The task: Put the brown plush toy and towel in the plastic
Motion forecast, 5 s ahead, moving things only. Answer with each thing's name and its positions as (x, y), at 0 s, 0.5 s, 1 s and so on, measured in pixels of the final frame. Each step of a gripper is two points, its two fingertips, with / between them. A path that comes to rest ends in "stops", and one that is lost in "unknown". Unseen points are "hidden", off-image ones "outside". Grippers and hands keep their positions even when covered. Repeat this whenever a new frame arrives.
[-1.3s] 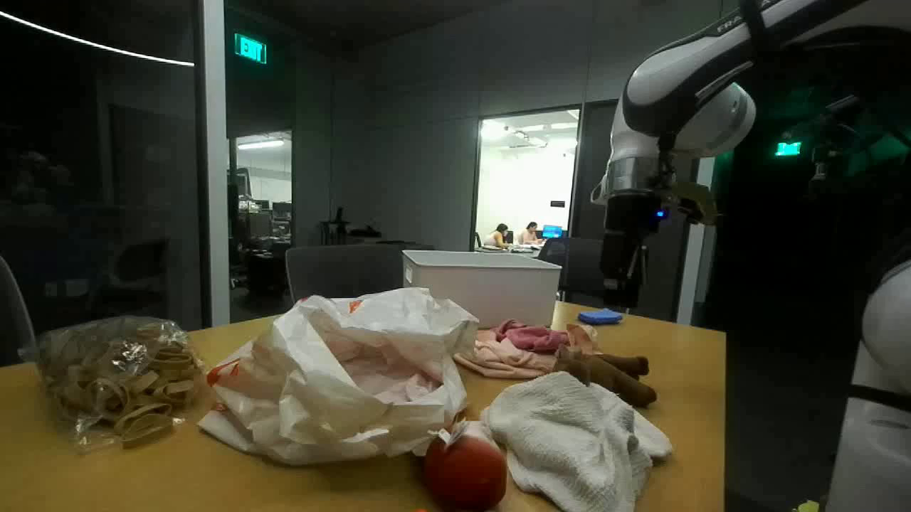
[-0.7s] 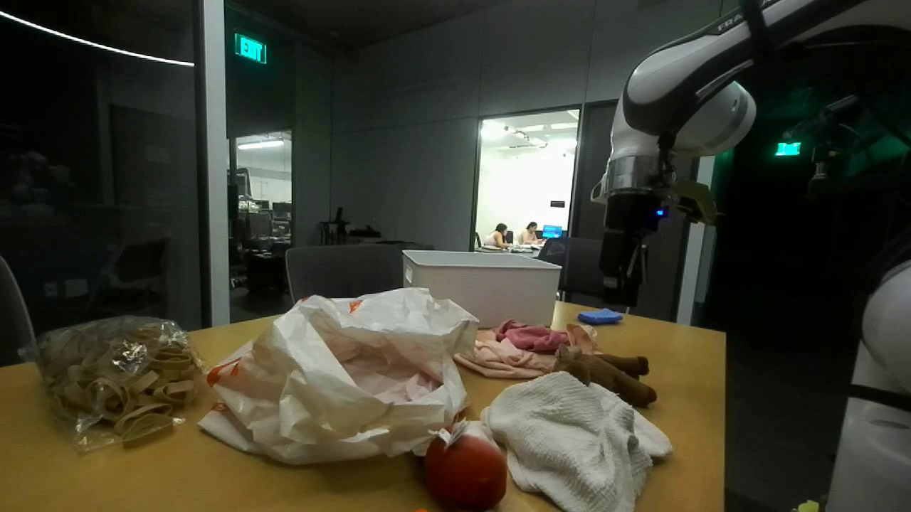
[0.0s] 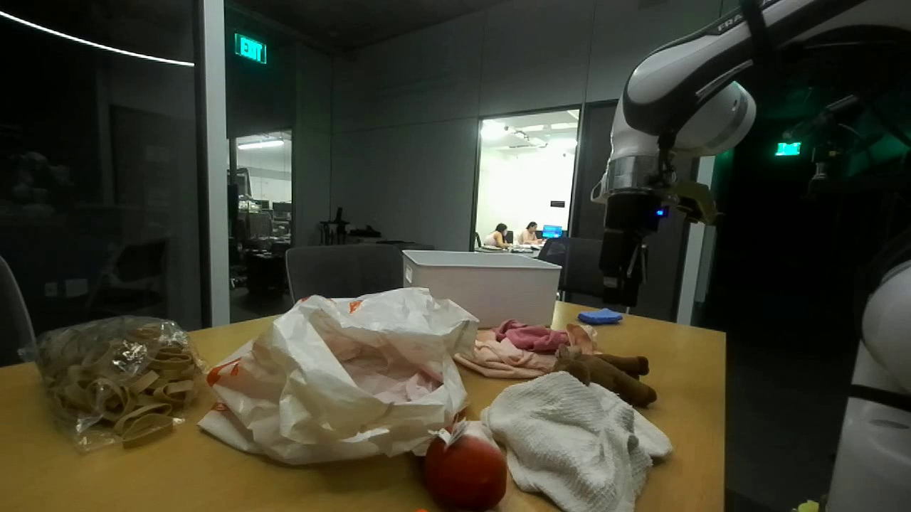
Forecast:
brown plush toy: (601, 377) (601, 377) (601, 377) (601, 377) (599, 378) (597, 376) (585, 344) (573, 312) (551, 295) (493, 318) (430, 309)
gripper: (628, 306)/(612, 305) (628, 314)/(613, 315) (592, 315)/(579, 324) (610, 340)/(591, 351) (623, 363)/(599, 372) (614, 386)/(596, 391) (604, 385)/(601, 386) (598, 337)/(596, 337) (580, 295)/(580, 296) (524, 329)/(526, 333) (454, 296)/(455, 300)

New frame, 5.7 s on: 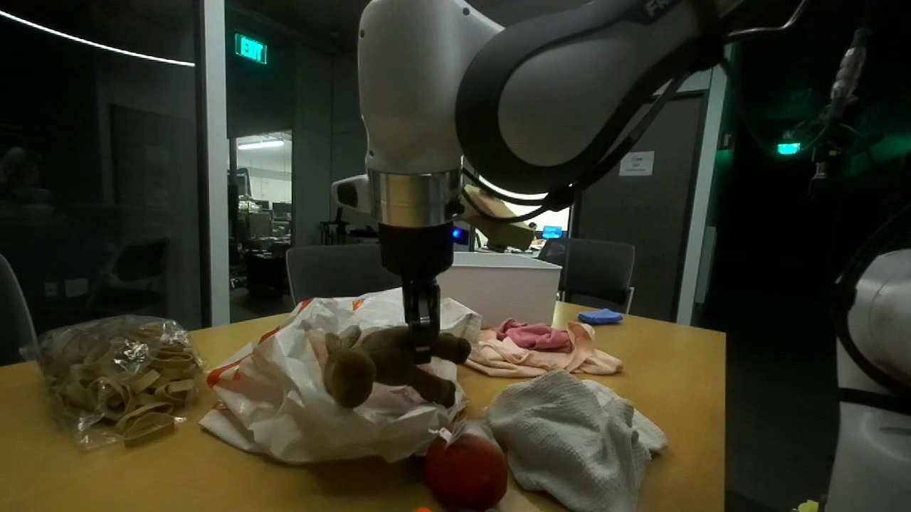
brown plush toy: (387, 361) (353, 361) (383, 353) (384, 359) (386, 365) stops
gripper: (419, 353)/(420, 358) (379, 348)/(379, 353) (405, 351)/(405, 356) (398, 363)/(396, 376) (423, 319)/(412, 351) (509, 327)/(497, 348) (568, 326)/(564, 343) (580, 353)/(583, 372) (553, 353)/(559, 371) (557, 385)/(564, 403) (553, 413)/(558, 437)

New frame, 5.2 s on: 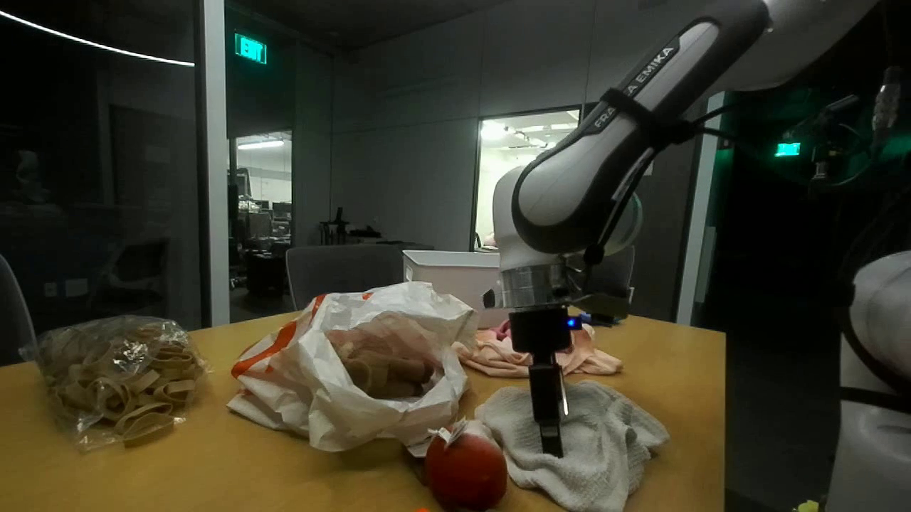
white towel: (572, 441) (564, 418) (553, 396) (524, 356) (491, 320) (456, 273) (442, 259) (442, 296) (444, 333) (441, 359) (428, 359)
gripper: (554, 429)/(554, 454) (547, 443)/(544, 457) (538, 417)/(538, 418) (517, 337)/(517, 337) (487, 290)/(487, 290) (443, 225)/(443, 225) (411, 171)/(411, 171) (435, 236)/(435, 237) (426, 321)/(426, 321) (415, 342)/(415, 342) (381, 363)/(381, 363)

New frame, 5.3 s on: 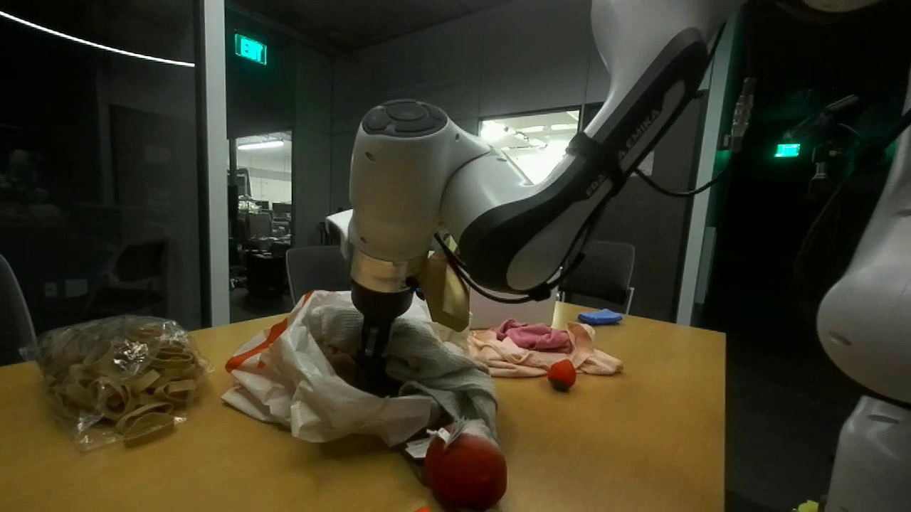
white towel: (419, 360) (423, 378) (425, 379) (427, 377) (427, 377) (427, 377) (427, 377) (427, 377) (427, 377) (424, 374) (411, 359)
gripper: (372, 355)/(372, 355) (372, 380)/(370, 391) (386, 374)/(373, 410) (426, 324)/(417, 361) (485, 331)/(488, 353) (491, 339)/(495, 360) (508, 357)/(511, 376) (492, 376)/(496, 399) (484, 400)/(487, 423) (484, 407)/(485, 413) (470, 371)/(470, 375)

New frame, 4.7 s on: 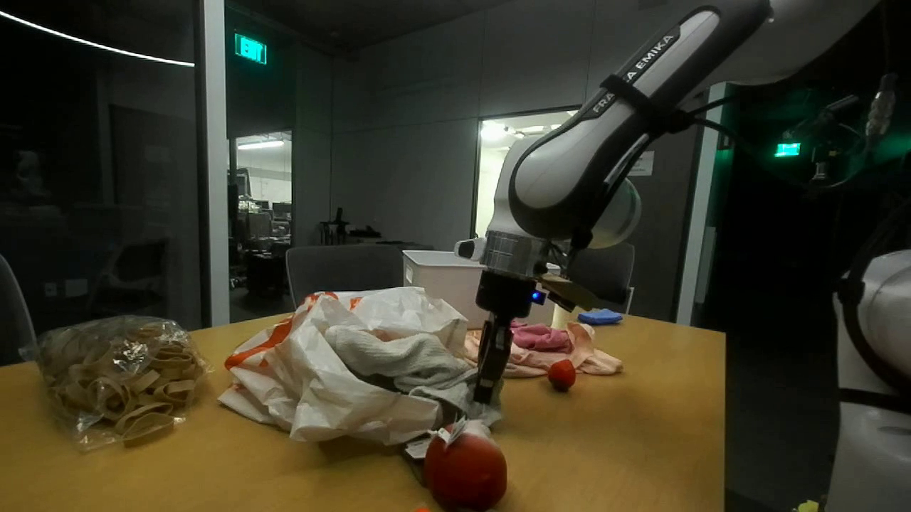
white towel: (421, 371) (402, 349) (382, 330) (372, 335) (362, 339) stops
white and orange plastic bag: (343, 367) (343, 367) (342, 368) (335, 359) (328, 350) stops
gripper: (481, 397)/(481, 401) (456, 346)/(456, 350) (404, 314)/(404, 318) (359, 342)/(358, 347) (369, 372)/(368, 377) (368, 355)/(362, 376) (392, 335)/(384, 367) (448, 296)/(449, 317) (457, 313)/(461, 333) (442, 353)/(446, 377) (399, 363)/(412, 393)

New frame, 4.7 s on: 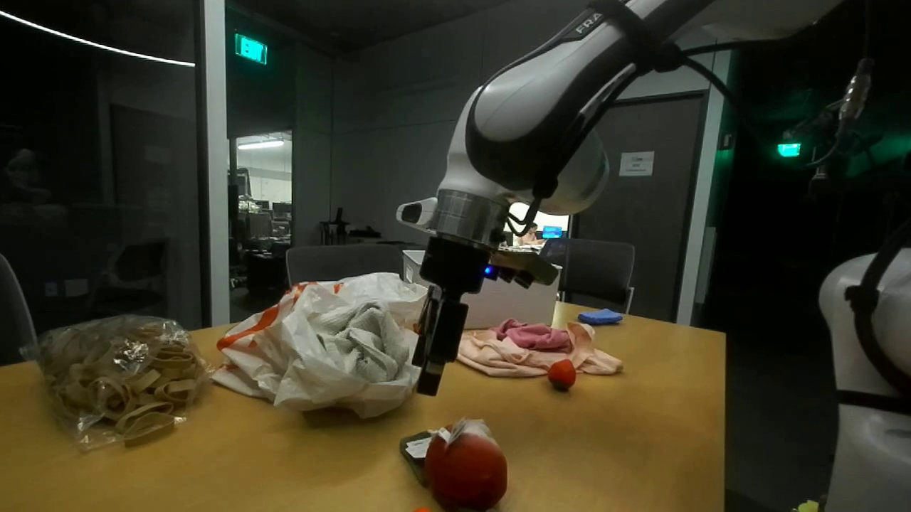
white towel: (362, 340) (362, 340) (362, 340) (362, 340) (367, 341) (373, 342) (377, 344) (375, 352) (373, 360) stops
white and orange plastic bag: (326, 346) (326, 346) (326, 346) (326, 346) (329, 349) (332, 352) (335, 355) (337, 361) (340, 367) stops
gripper: (420, 366)/(427, 392) (391, 362)/(409, 392) (361, 387)/(384, 420) (348, 394)/(369, 425) (363, 399)/(370, 410) (386, 412)/(387, 414) (394, 394)/(394, 394) (373, 342)/(373, 341) (364, 272)/(364, 271) (375, 293)/(376, 291) (392, 277)/(390, 277)

